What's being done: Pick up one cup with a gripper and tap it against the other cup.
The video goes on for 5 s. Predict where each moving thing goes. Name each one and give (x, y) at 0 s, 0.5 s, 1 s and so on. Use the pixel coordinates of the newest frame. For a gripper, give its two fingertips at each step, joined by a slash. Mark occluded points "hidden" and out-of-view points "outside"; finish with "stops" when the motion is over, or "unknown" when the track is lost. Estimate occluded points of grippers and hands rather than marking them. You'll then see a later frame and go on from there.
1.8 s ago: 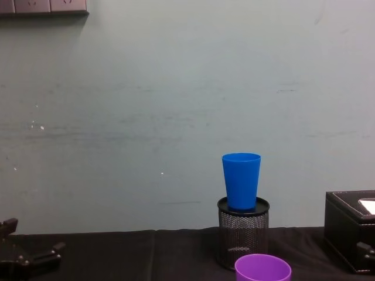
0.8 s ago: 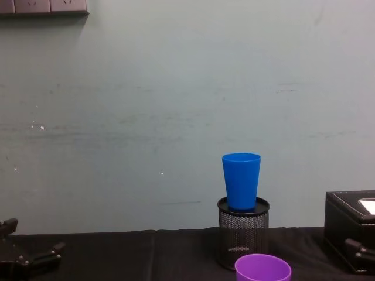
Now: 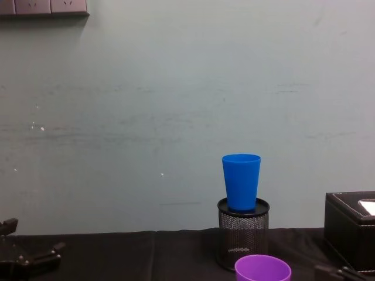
purple plastic cup: (262, 280) (262, 280) (262, 280) (262, 280) (262, 280) (260, 257) (258, 219) (255, 190) (253, 181) stops
robot's right gripper: outside/(315, 273) outside/(287, 265) outside/(275, 260) outside/(270, 260) outside/(267, 262) (240, 254)/(265, 235) (238, 190)/(262, 177) (233, 169)/(257, 158) (233, 161)/(257, 151) stops

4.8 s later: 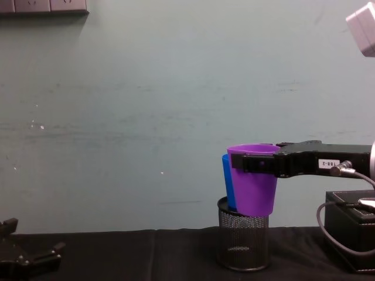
purple plastic cup: (254, 179) (254, 179) (254, 179) (254, 179) (254, 179) (254, 179) (254, 179) (251, 183) (248, 179) (245, 174) (242, 169)
robot's right gripper: (234, 160)/(258, 151) (234, 160)/(258, 151) (234, 160)/(258, 151) (234, 160)/(258, 151) (234, 160)/(258, 151) (234, 160)/(258, 151) (234, 160)/(258, 151) (232, 167)/(257, 157) (229, 162)/(254, 155) (226, 157)/(250, 150) (225, 151)/(249, 145)

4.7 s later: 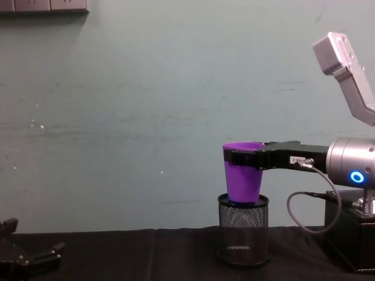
purple plastic cup: (244, 172) (241, 168) (240, 165) stops
robot's right gripper: (227, 154)/(250, 148) (224, 150)/(248, 143) stops

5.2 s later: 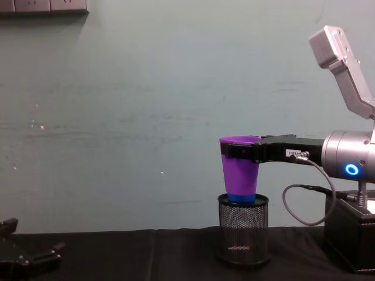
purple plastic cup: (240, 164) (240, 164) (240, 164) (233, 173) (246, 214) (260, 255) (266, 273) (267, 277) (265, 280) stops
robot's right gripper: (224, 148)/(247, 141) (224, 148)/(247, 141) (224, 148)/(247, 141) (214, 157)/(238, 148) (224, 189)/(250, 178) (241, 251)/(269, 234) (241, 274)/(270, 254) (244, 278)/(274, 258) outside/(279, 254) (240, 259)/(281, 231) (288, 192)/(334, 177)

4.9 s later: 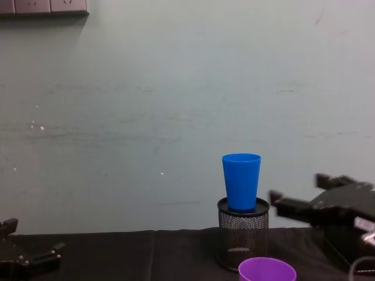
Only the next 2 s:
robot's right gripper: (272, 197)/(316, 179) (323, 190)/(371, 181) stops

